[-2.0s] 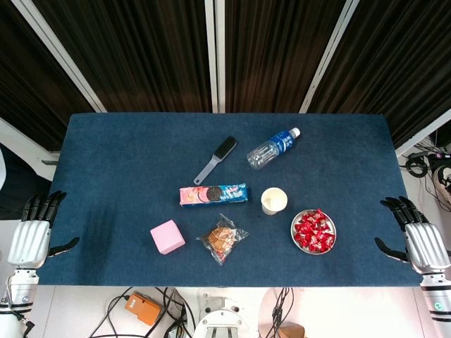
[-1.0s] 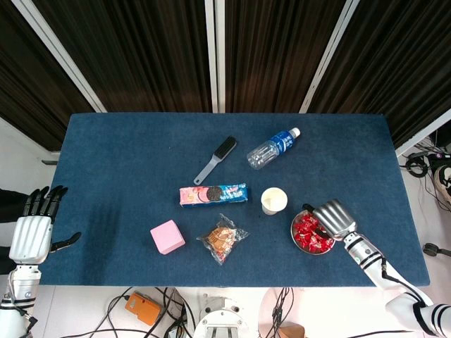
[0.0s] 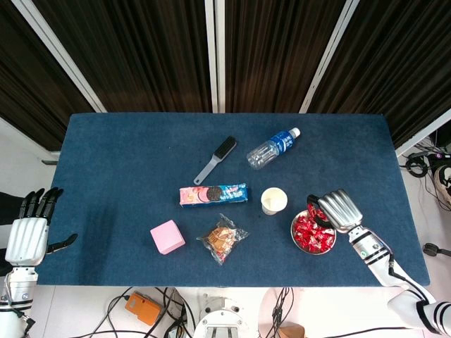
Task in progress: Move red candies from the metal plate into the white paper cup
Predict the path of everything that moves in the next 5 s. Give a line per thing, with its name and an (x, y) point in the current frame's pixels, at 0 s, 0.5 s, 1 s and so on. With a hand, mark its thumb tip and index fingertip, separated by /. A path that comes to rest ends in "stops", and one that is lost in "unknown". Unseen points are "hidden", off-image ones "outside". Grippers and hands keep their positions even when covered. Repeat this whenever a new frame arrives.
red wrapped candy: (315, 212) (277, 199) (271, 204) stops
red wrapped candy: (303, 228) (303, 228) (303, 228) (303, 228) (302, 228) (302, 224) (282, 199) (274, 202) stops
left robot hand: (77, 235)/(63, 190) (75, 236)/(61, 191) (75, 236)/(61, 192) (76, 237)/(62, 192) (72, 239)/(56, 195) stops
right robot hand: (315, 219)/(309, 204) (280, 206)/(273, 192) (292, 207)/(280, 182) (309, 242)/(299, 221) (306, 239)/(298, 223) (308, 228)/(306, 221) (289, 203)/(288, 196) (286, 204)/(279, 186) (313, 228)/(305, 209) (310, 234)/(302, 217) (305, 234)/(300, 221)

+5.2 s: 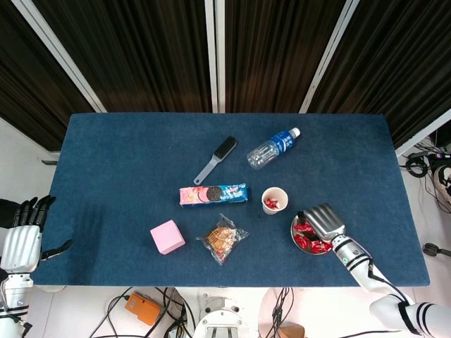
red wrapped candy: (303, 228) (299, 203) (278, 199) (270, 199) stops
red wrapped candy: (301, 241) (301, 241) (301, 241) (301, 241) (301, 241) (301, 241) (304, 237) (293, 221) (272, 199) stops
right robot hand: (304, 233)/(301, 223) (300, 208)/(299, 198) (282, 202)/(278, 191) (292, 215)/(285, 199) (310, 243)/(302, 226) (306, 248)/(297, 233) (307, 244)/(300, 231) (297, 228)/(292, 215) (278, 205)/(275, 192) (282, 203)/(276, 186) (324, 226)/(320, 210)

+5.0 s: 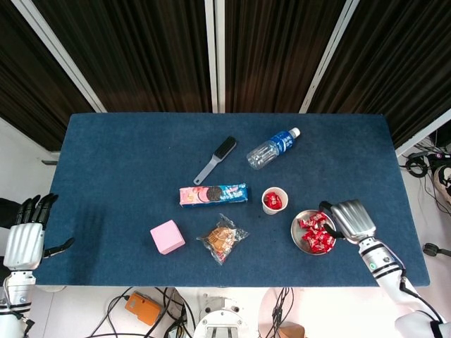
red wrapped candy: (307, 224) (307, 224) (307, 222) (306, 222) (305, 216) (294, 204) (274, 197) stops
red wrapped candy: (319, 217) (319, 218) hidden hidden hidden (316, 217) (316, 218) (316, 218) (316, 218) (316, 218) (308, 210)
right robot hand: (325, 225)/(321, 210) (317, 230)/(313, 216) (311, 228)/(308, 217) (309, 228)/(306, 218) (306, 221)/(305, 212) (295, 209)/(295, 200) (278, 201)/(275, 191) (296, 203)/(291, 191) (321, 219)/(317, 206) (320, 223)/(316, 213) (310, 215)/(307, 206)

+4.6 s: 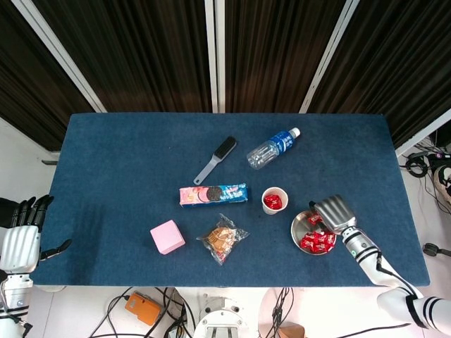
red wrapped candy: (316, 218) (305, 207) (292, 197) (274, 196) stops
red wrapped candy: (308, 240) (308, 240) (308, 240) (308, 240) (308, 240) (309, 239) (308, 237) (307, 235) (308, 224) (287, 201) (277, 195)
right robot hand: (319, 223)/(314, 213) (307, 212)/(305, 203) (293, 202)/(292, 194) (278, 199)/(273, 186) (306, 231)/(300, 214) (314, 241)/(309, 226) (312, 241)/(309, 228) (309, 240)/(308, 229) (308, 229)/(310, 219) (288, 206)/(289, 196) (279, 201)/(275, 188)

